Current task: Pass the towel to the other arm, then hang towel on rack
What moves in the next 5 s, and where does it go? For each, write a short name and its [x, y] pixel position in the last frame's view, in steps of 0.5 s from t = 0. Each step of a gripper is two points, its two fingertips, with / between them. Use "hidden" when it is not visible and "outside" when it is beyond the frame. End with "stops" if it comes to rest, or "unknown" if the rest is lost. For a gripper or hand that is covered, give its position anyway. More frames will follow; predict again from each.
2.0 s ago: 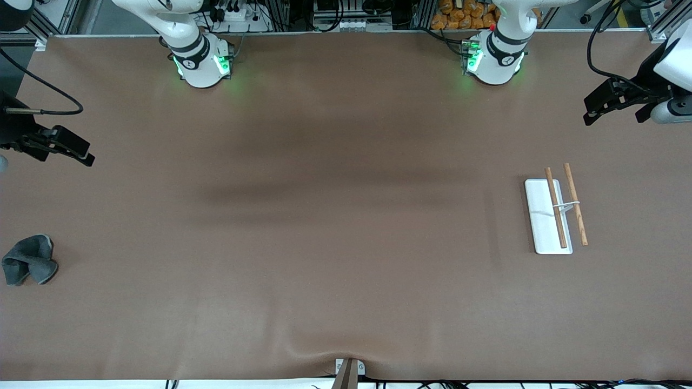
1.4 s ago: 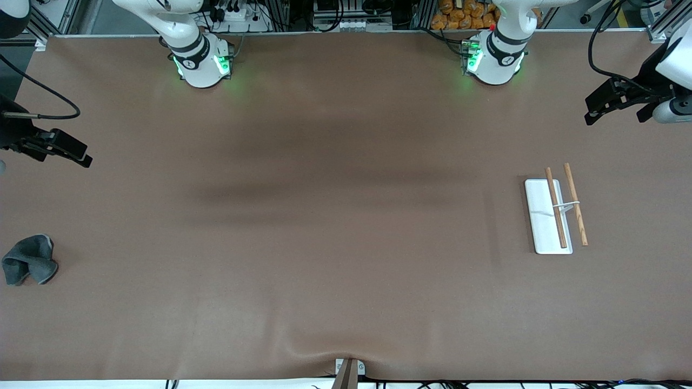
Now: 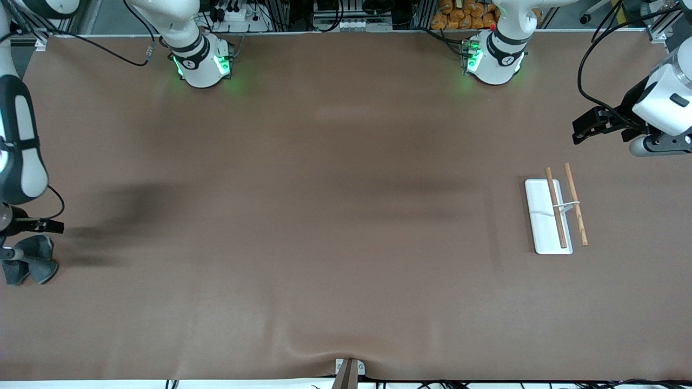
grey and purple towel: [30, 259] [30, 259] [30, 259] [33, 257] [44, 242] [61, 212] [96, 186] [201, 174] [287, 190] [338, 213] [390, 236]
robot's left gripper: [576, 140]/[622, 138] [576, 142]/[621, 140] [575, 143]/[620, 140] [575, 143]/[620, 140] [574, 143]/[619, 140] [567, 150]/[612, 148] [546, 160]/[588, 157] [504, 175]/[541, 166] [479, 193]/[510, 180] [445, 214]/[471, 196] [434, 235]/[452, 213]
robot's right gripper: [23, 228]/[58, 230] outside/[40, 243] outside/[33, 259] [10, 256]/[29, 252] [31, 241]/[33, 241] [38, 215]/[40, 214] [81, 191]/[83, 190] [188, 172]/[190, 173] [275, 187]/[276, 188] [344, 215]/[345, 217] [377, 231]/[377, 233]

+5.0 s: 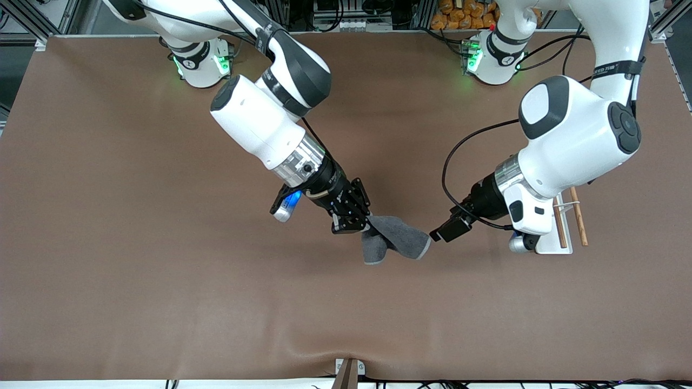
grey and purple towel: [394, 238] [396, 237] [398, 236] [397, 236] [396, 236] [396, 235] [396, 235] [414, 231] [471, 219] [519, 207] [566, 204]
robot's left gripper: [434, 236]/[452, 214] [435, 241]/[450, 216] [432, 242]/[446, 216] [429, 242]/[441, 214] [421, 239]/[430, 211] [418, 234]/[422, 217] [418, 228]/[420, 223] [429, 222]/[429, 222] [493, 204]/[494, 204] [548, 196]/[549, 196] [596, 195]/[597, 195]
robot's right gripper: [377, 231]/[377, 233] [384, 227]/[384, 229] [383, 229]/[382, 231] [382, 230]/[381, 232] [381, 230]/[381, 232] [381, 230]/[381, 232] [381, 231]/[380, 233] [380, 231]/[380, 233] [379, 218]/[374, 243] [344, 195]/[346, 230] [269, 167]/[283, 201]

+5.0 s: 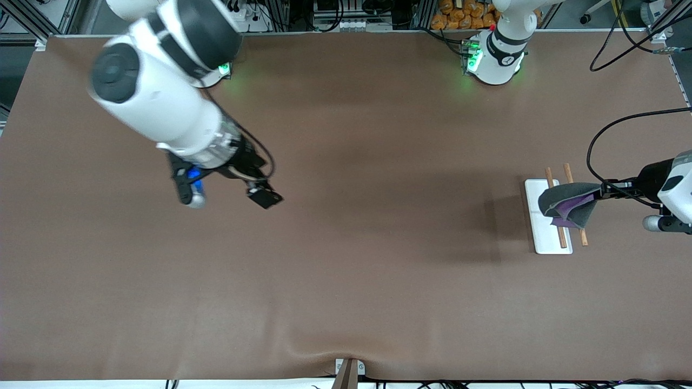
robot's left gripper: [597, 195]/[597, 196] [587, 199]/[588, 199] [576, 204]/[576, 204] [604, 201]/[605, 201] [612, 198]/[613, 198] [621, 195]/[622, 195] [622, 194]/[624, 194] [621, 193]/[636, 197] [627, 203]/[654, 207] [593, 193]/[628, 192] [609, 181]/[653, 180]
robot's right gripper: [263, 166]/[278, 199] [177, 164]/[201, 192] [74, 178]/[110, 188] [37, 193]/[84, 189] [56, 168]/[102, 162] [42, 175]/[91, 169] [34, 172]/[84, 167] [29, 167]/[81, 161] stops

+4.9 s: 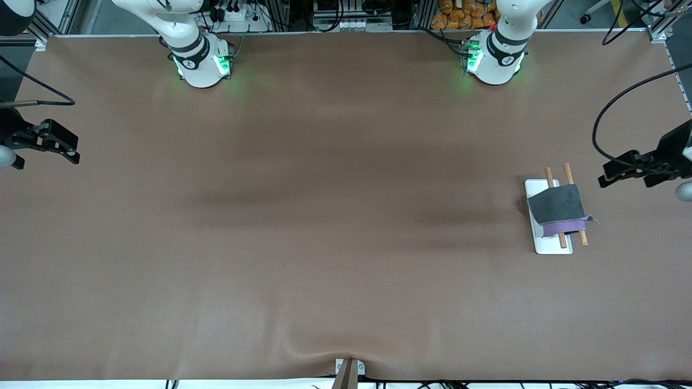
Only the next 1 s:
robot's left gripper: [604, 183]/[646, 182] [602, 174]/[648, 175] [598, 149]/[648, 149]

